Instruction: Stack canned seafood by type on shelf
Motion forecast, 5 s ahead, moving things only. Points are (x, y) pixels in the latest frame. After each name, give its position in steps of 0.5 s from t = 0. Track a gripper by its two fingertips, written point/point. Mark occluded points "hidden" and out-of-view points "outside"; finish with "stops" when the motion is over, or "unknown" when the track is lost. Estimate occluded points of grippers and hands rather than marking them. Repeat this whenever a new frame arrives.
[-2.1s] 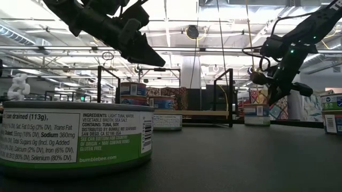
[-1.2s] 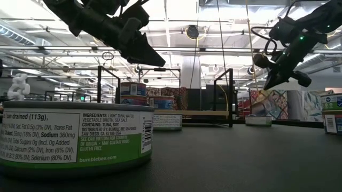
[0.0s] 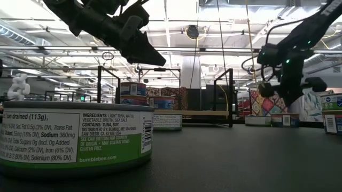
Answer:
blue and red salmon can: (285, 121) (285, 121) (285, 121) (283, 121) (279, 121) (284, 121) (283, 121) (269, 121) (234, 121) (230, 121) (227, 121)
left gripper: (164, 65)/(166, 61) (164, 65)/(166, 61) (164, 65)/(166, 61) (163, 65)/(166, 62) (163, 66)/(165, 62) (163, 66)/(165, 62) (163, 66)/(165, 63) (162, 67)/(165, 63) (166, 67)/(168, 63) (185, 68)/(187, 63) (204, 68)/(206, 62)
right gripper: (286, 106)/(289, 106) (285, 110)/(287, 110) (283, 113)/(285, 113) (278, 114)/(281, 114) (267, 111)/(270, 112) (269, 100)/(272, 101) (286, 110)/(289, 110) (284, 116)/(288, 116) (254, 108)/(257, 109) (261, 111)/(264, 112) (269, 113)/(272, 115)

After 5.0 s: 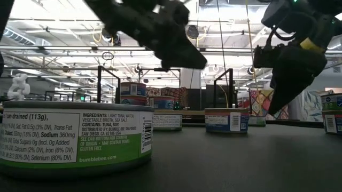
blue and red salmon can: (227, 121) (227, 121) (227, 121) (227, 121) (227, 121) (227, 121) (227, 121) (230, 121) (231, 118) (231, 87) (214, 63)
left gripper: (204, 68)/(206, 62) (203, 74)/(207, 66) (207, 86)/(220, 71) (207, 97)/(222, 84) (208, 108)/(225, 97) (207, 113)/(224, 103) (207, 117)/(223, 109) (210, 115)/(219, 108) (212, 112)/(220, 107) (212, 84)/(219, 79) (199, 62)/(204, 58)
right gripper: (269, 113)/(272, 115) (254, 105)/(258, 107) (263, 108)/(267, 110) (262, 107)/(266, 109) stops

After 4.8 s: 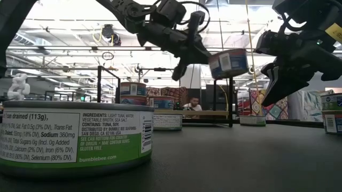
blue and red salmon can: (229, 64) (193, 62) (170, 77) (166, 84) (163, 90) (161, 94) stops
left gripper: (212, 63)/(216, 58) (181, 60)/(184, 57) (160, 74)/(164, 71) (155, 80)/(159, 78) (152, 86)/(156, 84) (151, 90)/(155, 88) (151, 90)/(156, 88) (150, 90)/(157, 88) (155, 73)/(159, 70) (174, 46)/(177, 41) (176, 48)/(179, 43)
right gripper: (261, 104)/(265, 106) (265, 105)/(268, 107) (265, 105)/(268, 107) (264, 104)/(268, 106) (264, 103)/(268, 106) (264, 103)/(268, 106) (264, 103)/(268, 106) (264, 103)/(268, 106) (264, 103)/(268, 106) (264, 104)/(268, 106) (283, 82)/(287, 83)

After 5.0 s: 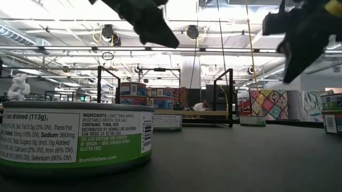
left gripper: (176, 48)/(179, 43) (181, 1)/(184, 0) (156, 8)/(159, 7) (142, 13)/(144, 13) (141, 15)/(144, 15) (141, 18)/(144, 17) stops
right gripper: (283, 82)/(287, 83) (315, 73)/(320, 74) (314, 80)/(318, 80) (318, 86)/(321, 86) (329, 91)/(331, 91) (340, 96)/(340, 95) (341, 91)/(341, 89) (341, 89)/(341, 86) (341, 91)/(341, 88) (341, 94)/(341, 91) (341, 96)/(341, 94)

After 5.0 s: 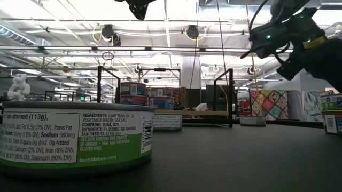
green tuna can: (338, 102) (337, 102) (335, 100) (328, 98) (324, 99) (321, 101) (311, 108) (305, 124) stops
blue and red salmon can: (339, 123) (338, 123) (337, 123) (336, 123) (336, 123) (336, 123) (336, 123) (336, 123) (336, 123) (335, 123) (331, 124)
left gripper: (141, 20)/(144, 19) (141, 20)/(144, 20) (141, 20)/(144, 20) (141, 20)/(144, 20) (141, 20)/(144, 20) (141, 20)/(144, 20) (140, 20)/(144, 20) (149, 22)/(153, 20) (196, 27)/(200, 21) (234, 32)/(238, 23) (235, 42)/(239, 34)
right gripper: (341, 96)/(341, 94) (338, 96)/(341, 94) (335, 95)/(341, 94) (323, 90)/(328, 90) (319, 91)/(323, 91) (316, 93)/(320, 93) (307, 101)/(310, 100) (310, 112)/(314, 111) (328, 109)/(329, 108) (339, 107)/(340, 106) (324, 108)/(328, 108)

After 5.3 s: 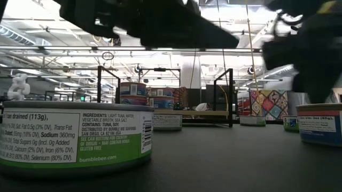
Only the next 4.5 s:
blue and red salmon can: (329, 125) (328, 125) (327, 125) (277, 123) (244, 122) (237, 122) stops
left gripper: (236, 47)/(239, 41) (277, 50)/(270, 43) (321, 73)/(302, 67) (302, 115)/(293, 97) (261, 118)/(261, 98) (246, 114)/(247, 96) (238, 117)/(241, 100) (238, 117)/(241, 102) (237, 119)/(240, 105) (235, 113)/(238, 106)
right gripper: (315, 109)/(321, 109) (339, 118)/(341, 119) (341, 125)/(341, 127) (310, 125)/(313, 127) (285, 124)/(292, 127) (290, 117)/(297, 121) (298, 107)/(305, 112) (294, 106)/(301, 110) (295, 106)/(303, 111) (299, 108)/(307, 113)

